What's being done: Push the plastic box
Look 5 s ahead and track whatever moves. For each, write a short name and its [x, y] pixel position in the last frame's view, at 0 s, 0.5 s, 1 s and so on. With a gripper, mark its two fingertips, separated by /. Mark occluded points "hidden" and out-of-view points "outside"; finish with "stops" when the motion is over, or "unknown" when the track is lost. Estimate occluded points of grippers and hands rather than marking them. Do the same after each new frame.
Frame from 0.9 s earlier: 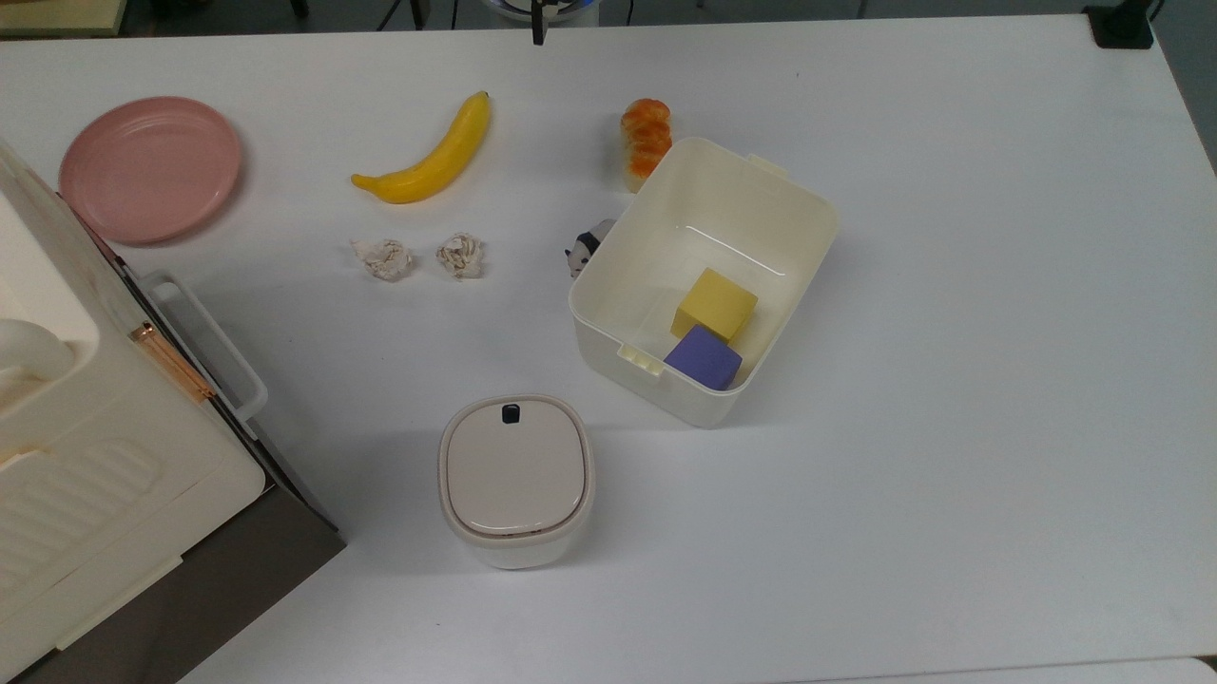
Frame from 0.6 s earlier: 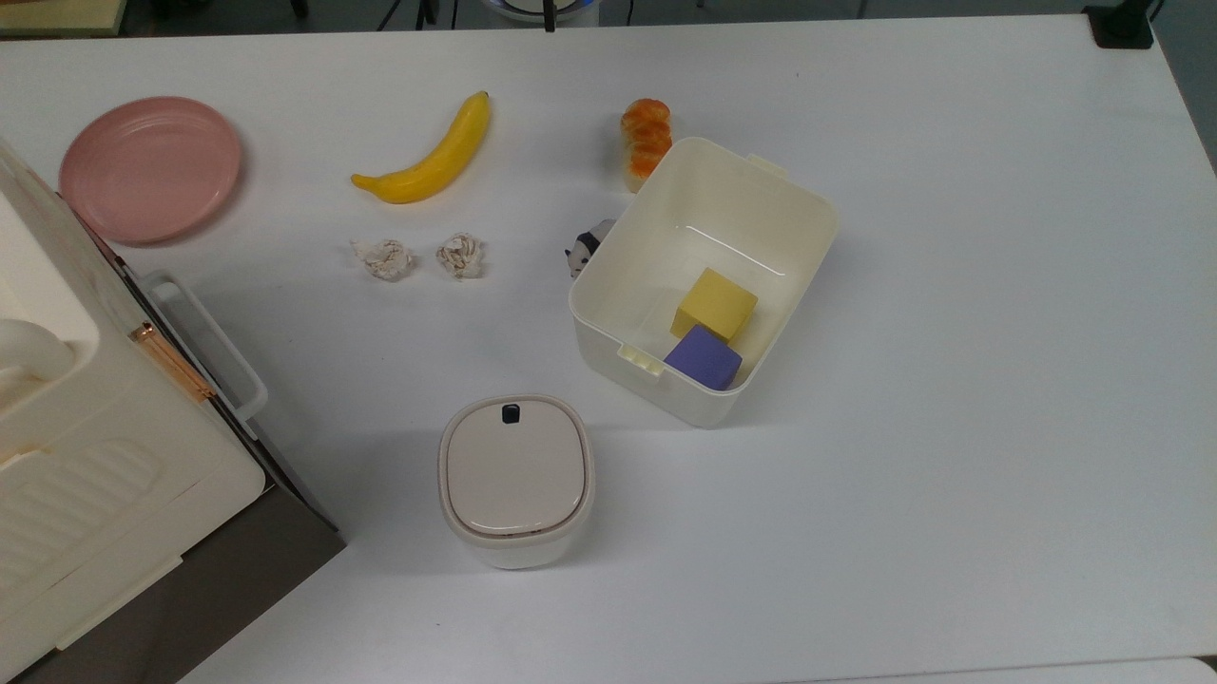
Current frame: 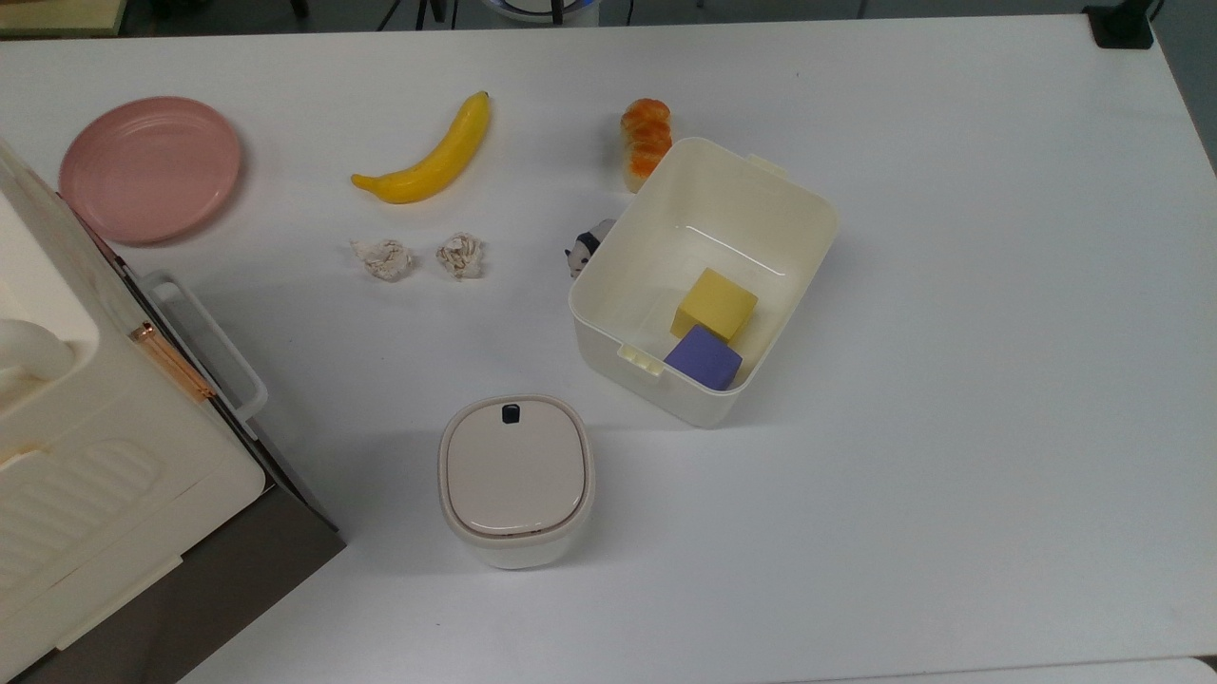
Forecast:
cream plastic box: [702, 279] [702, 279] [702, 279] [702, 279] [702, 279] [702, 279] [708, 286] [724, 305] [744, 327] [758, 342] [770, 356]
yellow cube: [715, 308] [715, 308] [715, 308] [715, 308] [715, 308] [715, 308] [720, 315] [733, 333] [750, 358] [761, 374] [770, 387]
blue cube: [702, 361] [702, 361] [702, 361] [702, 361] [702, 361] [702, 361] [703, 367] [707, 385] [719, 409] [724, 424] [732, 438]
gripper: [447, 16]/[553, 18] [473, 44]/[569, 13] [545, 137]/[598, 79] [567, 194]/[614, 137] [569, 207]/[620, 152] [583, 215]/[636, 164] [591, 220]/[647, 174] [618, 240]/[675, 196] [641, 263]/[699, 220] [647, 282]/[710, 243] [647, 290]/[713, 254]

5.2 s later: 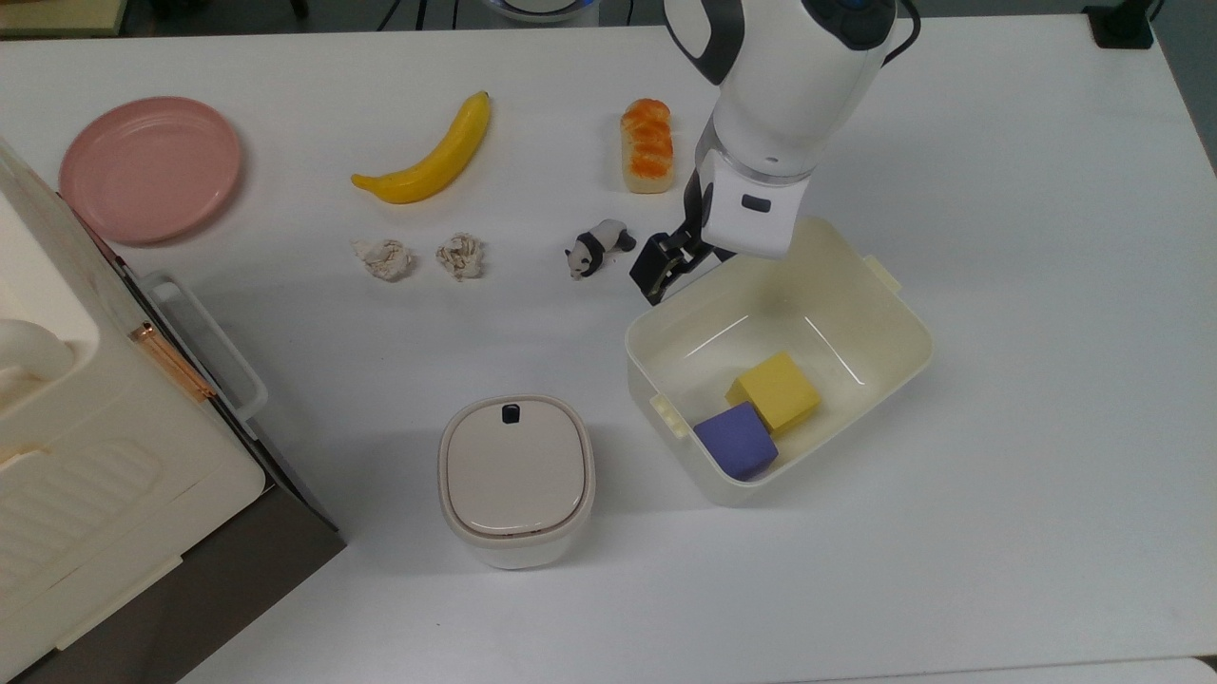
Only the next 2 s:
gripper: [653, 295]/[720, 258] [669, 302]/[734, 264] [574, 161]/[663, 137] outside outside

